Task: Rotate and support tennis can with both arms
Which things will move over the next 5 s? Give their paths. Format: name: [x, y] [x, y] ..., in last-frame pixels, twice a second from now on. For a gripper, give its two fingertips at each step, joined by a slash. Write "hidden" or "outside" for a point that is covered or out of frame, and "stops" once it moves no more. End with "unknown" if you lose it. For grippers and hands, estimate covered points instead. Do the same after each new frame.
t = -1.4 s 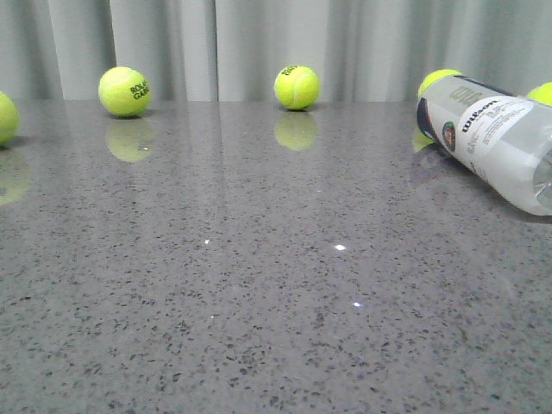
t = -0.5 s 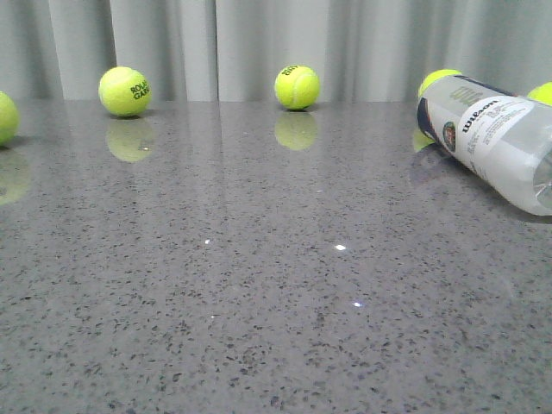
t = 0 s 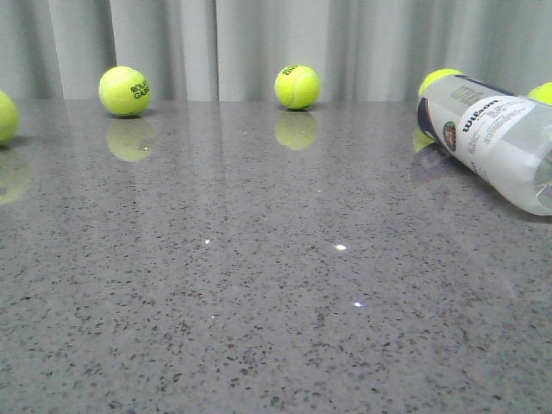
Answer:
white and blue tennis can: [493, 141] [493, 141] [493, 141] [489, 136] [468, 114] [403, 98] [324, 104] [322, 131] [322, 150] [335, 176] [350, 213]
robot's right gripper: outside outside outside [494, 70]/outside [461, 103]/[512, 121] [361, 79]/[383, 75] [314, 125]/[308, 102] [312, 147]/[305, 117] [317, 130]/[308, 100] outside outside

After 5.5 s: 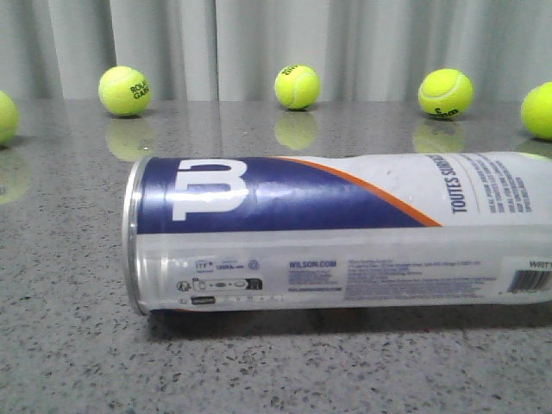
white and blue tennis can: [357, 232] [357, 235] [352, 217] [341, 190] [326, 160] [325, 159] [336, 176] [341, 167] [324, 139] [223, 47] [150, 14]
robot's left gripper: outside outside outside outside outside outside/[1, 71] [133, 164]/[164, 88] [214, 156]/[220, 137] [222, 75]/[223, 70] outside outside

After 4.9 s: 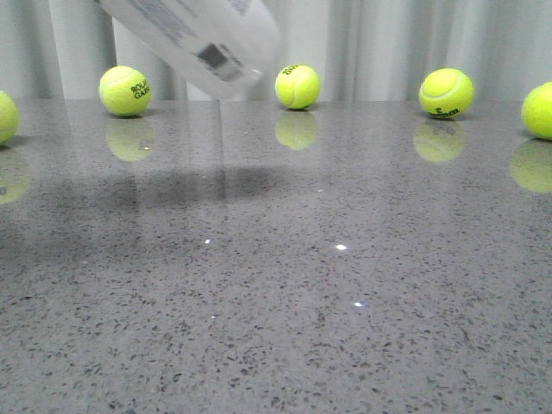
white and blue tennis can: [160, 9] [113, 36] [110, 60] [150, 72] [158, 72] [170, 71] [177, 71] [183, 71] stops

